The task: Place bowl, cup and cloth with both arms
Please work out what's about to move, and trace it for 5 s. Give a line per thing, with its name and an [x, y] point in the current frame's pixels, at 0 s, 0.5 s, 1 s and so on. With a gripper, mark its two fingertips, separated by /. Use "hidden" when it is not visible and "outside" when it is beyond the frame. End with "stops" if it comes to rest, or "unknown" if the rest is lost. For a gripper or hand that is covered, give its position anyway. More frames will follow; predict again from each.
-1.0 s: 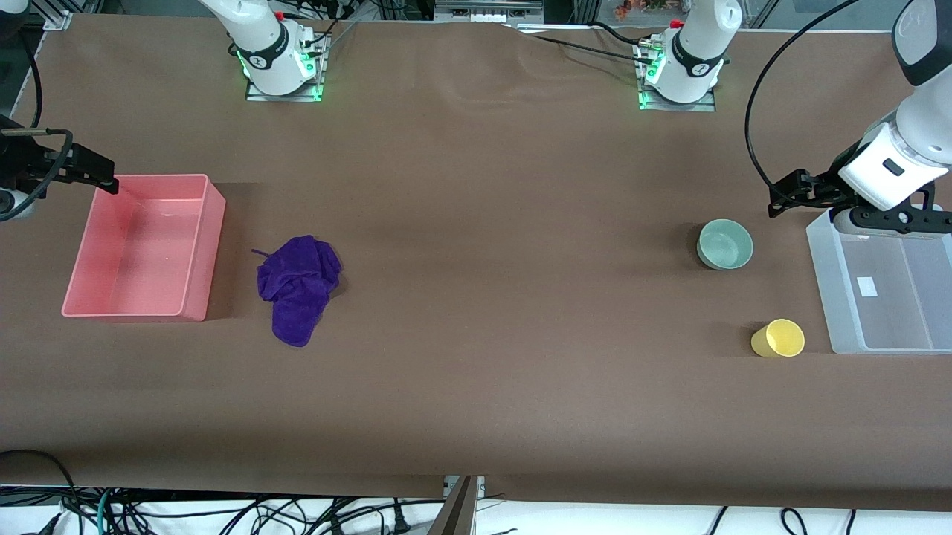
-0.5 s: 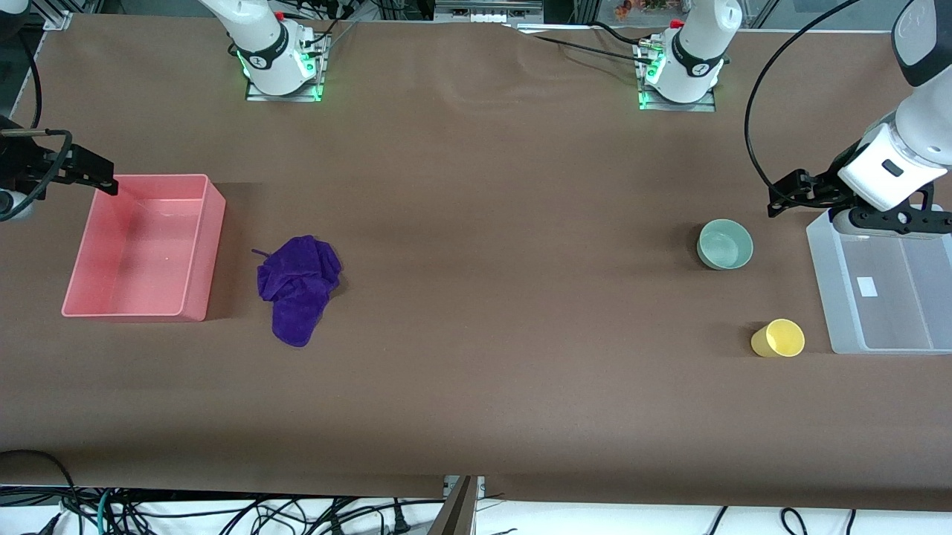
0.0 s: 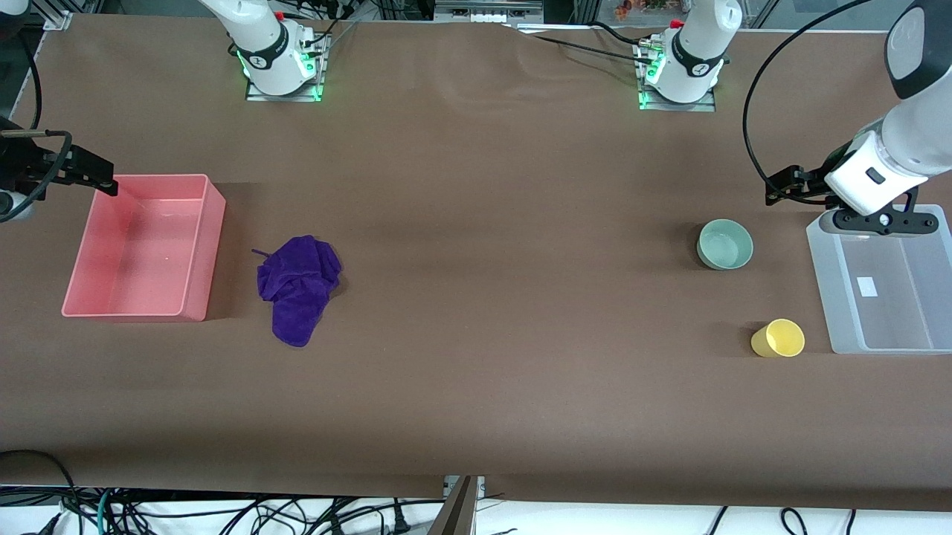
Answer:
green bowl: [724, 244] [724, 244] [724, 244] [723, 245] [750, 237] [847, 236] [882, 266] [876, 279] stops
purple cloth: [299, 287] [299, 287] [299, 287] [299, 287] [299, 287] [299, 287] [300, 287] [262, 276] [137, 235] [130, 226] [149, 229]
robot's left gripper: [770, 199]/[824, 202] [764, 220]/[809, 220] [737, 241]/[773, 242] [736, 247]/[746, 247] [762, 243]/[763, 243] [873, 243]/[875, 243] [909, 276]/[910, 276] [898, 285]/[907, 289] [910, 281]/outside [814, 316]/[858, 333] [782, 337]/[811, 346]
robot's right gripper: [47, 193]/[113, 189] [57, 197]/[121, 191] [137, 259]/[188, 252] [228, 291]/[273, 285] [254, 279]/[293, 275] [265, 274]/[295, 271] [286, 274]/[288, 274] [245, 258]/[245, 258] [93, 203]/[94, 203] [72, 198]/[72, 198] [121, 208]/[121, 208]

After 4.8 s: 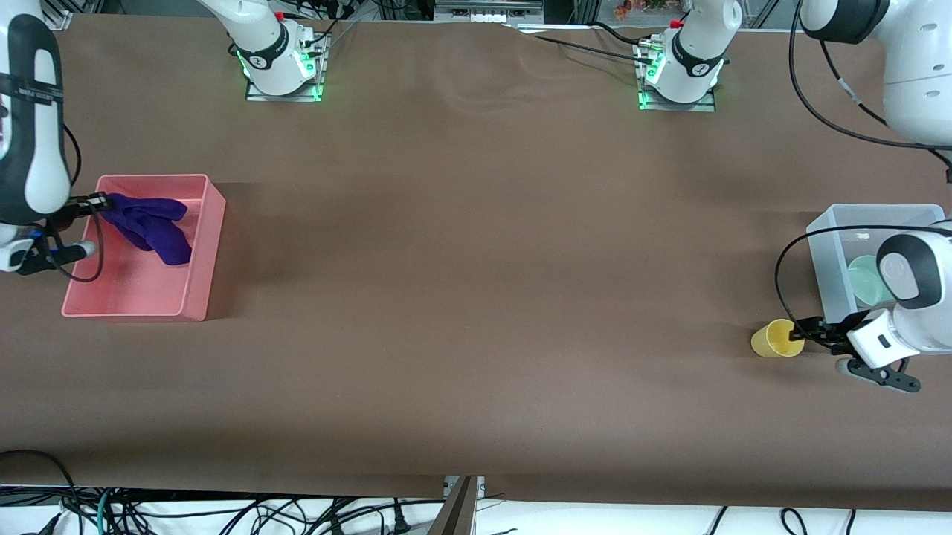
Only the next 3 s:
yellow cup: [778, 339] [780, 335] [793, 319] [884, 280] [892, 271] [879, 273] [876, 273]
robot's left gripper: [791, 336]/[830, 348] [785, 340]/[795, 343] [801, 325]/[802, 326] [906, 281]/[908, 281] [914, 275]/[916, 276] [896, 274]/[916, 285] [860, 253]/[910, 273]
robot's right gripper: [111, 204]/[112, 204] [126, 223]/[134, 220] [85, 215]/[127, 206] [127, 195]/[185, 187] [67, 193]/[134, 187] [70, 174]/[136, 170] [72, 171]/[137, 167]

